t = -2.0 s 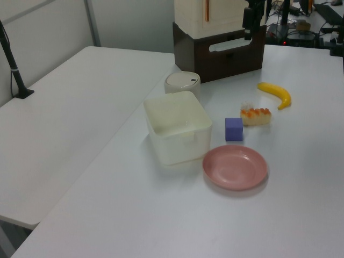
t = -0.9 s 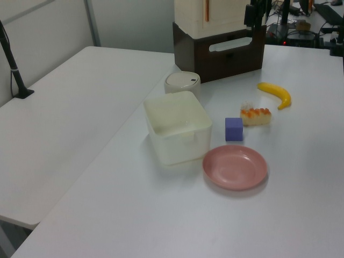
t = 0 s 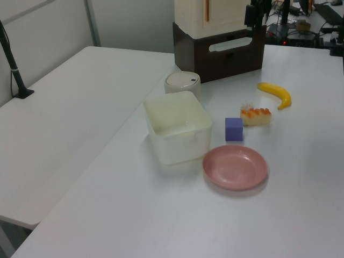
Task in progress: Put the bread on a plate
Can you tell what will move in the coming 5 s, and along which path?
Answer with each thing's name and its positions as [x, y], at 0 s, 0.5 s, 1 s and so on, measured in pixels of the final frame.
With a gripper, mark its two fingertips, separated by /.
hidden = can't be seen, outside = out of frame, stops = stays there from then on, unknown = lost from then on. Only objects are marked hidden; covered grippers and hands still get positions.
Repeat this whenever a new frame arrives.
bread with orange topping: [256, 117] [256, 117] [256, 117] [256, 117] [256, 117] [256, 117] [256, 117] [256, 117] [256, 117] [255, 117] [250, 103]
gripper: [258, 29]/[250, 38] [257, 30]/[249, 38] [257, 32]/[249, 40] [256, 36]/[251, 46] [250, 61]/[247, 73] [255, 90]/[254, 105] [257, 100]/[257, 117] [256, 108]/[257, 125] [256, 111]/[257, 122] [256, 116]/[256, 117] [250, 103]/[250, 104]

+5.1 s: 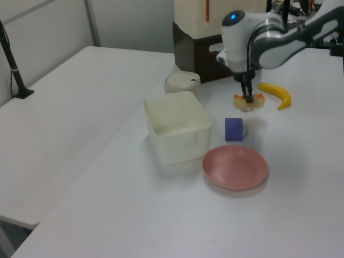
bread with orange topping: [249, 102] [257, 77] [260, 84] [249, 111] [239, 133] [241, 153] [244, 167] [245, 171] stops
gripper: [250, 100]/[250, 102] [258, 77]/[258, 78] [263, 79]/[263, 80] [249, 111]/[249, 113] [241, 133]/[240, 134] [242, 152]/[242, 153] [247, 152]/[243, 166] [251, 141]/[248, 164] [247, 123]/[245, 145] [250, 99]/[251, 117] [253, 58]/[252, 69]

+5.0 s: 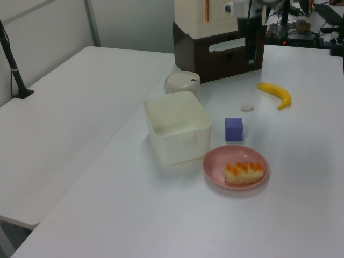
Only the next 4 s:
gripper: [253, 58]/[252, 70] [257, 32]/[253, 41] [248, 22]/[239, 30] [239, 32]/[229, 41] [242, 35]/[232, 44] [249, 40]/[238, 49] [251, 39]/[240, 49] [255, 38]/[244, 47] [254, 37]/[243, 47]

